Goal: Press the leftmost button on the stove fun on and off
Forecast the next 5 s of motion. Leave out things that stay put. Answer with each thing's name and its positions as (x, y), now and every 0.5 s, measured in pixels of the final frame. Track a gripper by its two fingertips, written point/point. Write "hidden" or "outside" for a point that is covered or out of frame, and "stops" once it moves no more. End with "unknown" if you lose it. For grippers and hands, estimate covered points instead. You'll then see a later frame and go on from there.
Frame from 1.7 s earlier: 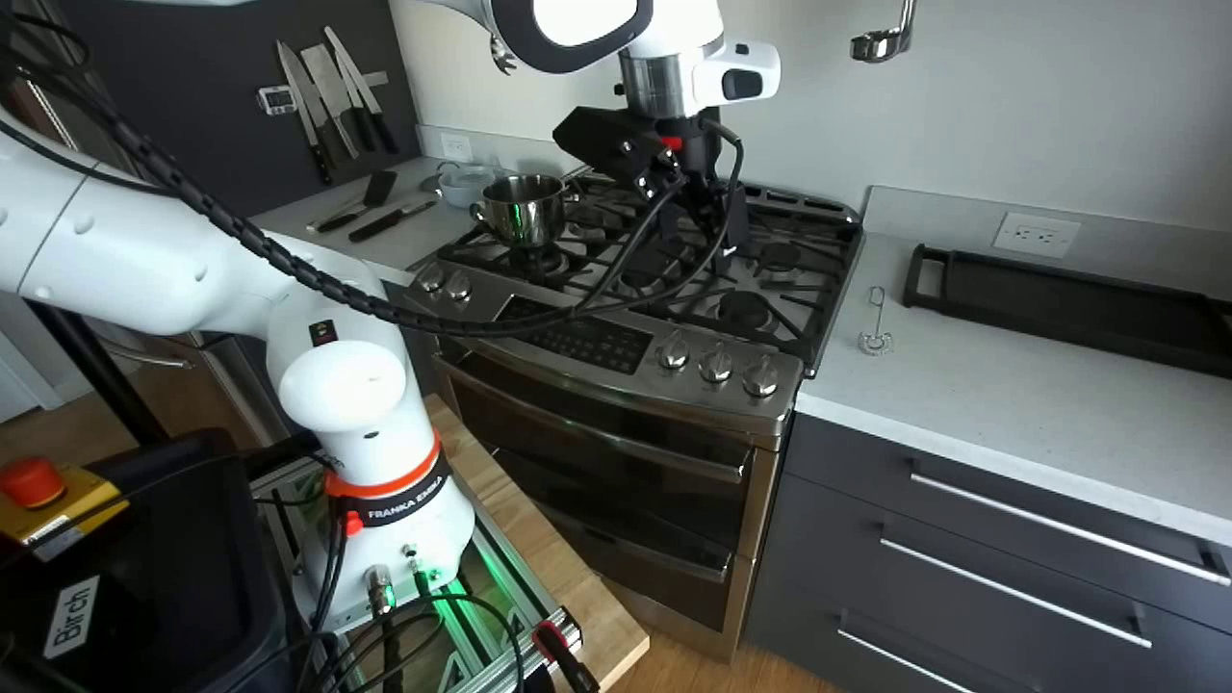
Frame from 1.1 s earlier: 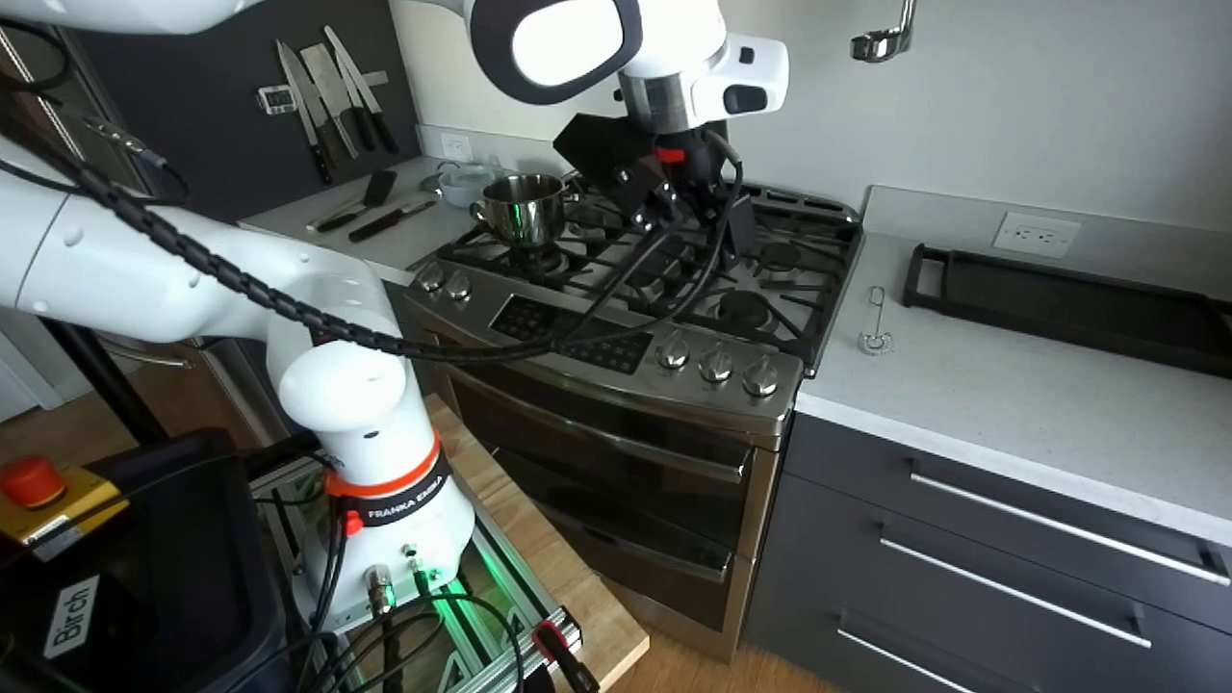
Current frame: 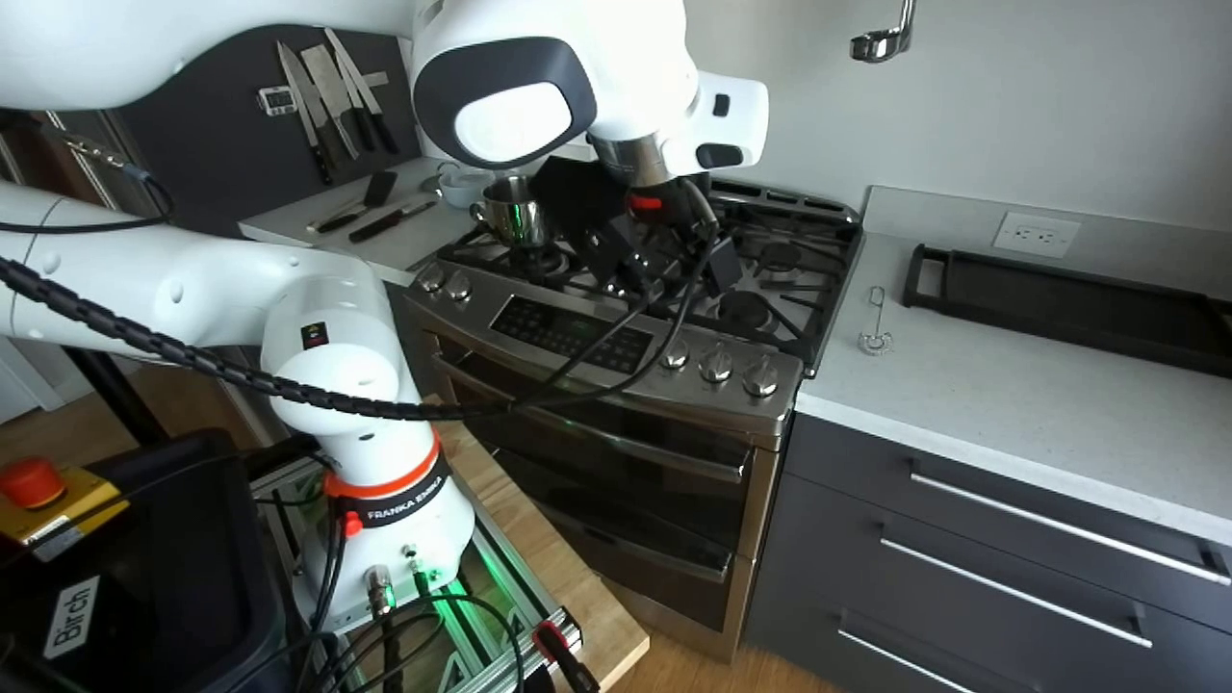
gripper: (721, 294)/(674, 248) (721, 292)/(674, 246) (721, 210)/(668, 186) (705, 138)/(651, 135) (707, 134)/(653, 132) (662, 55)/(607, 66) outside outside outside outside outside

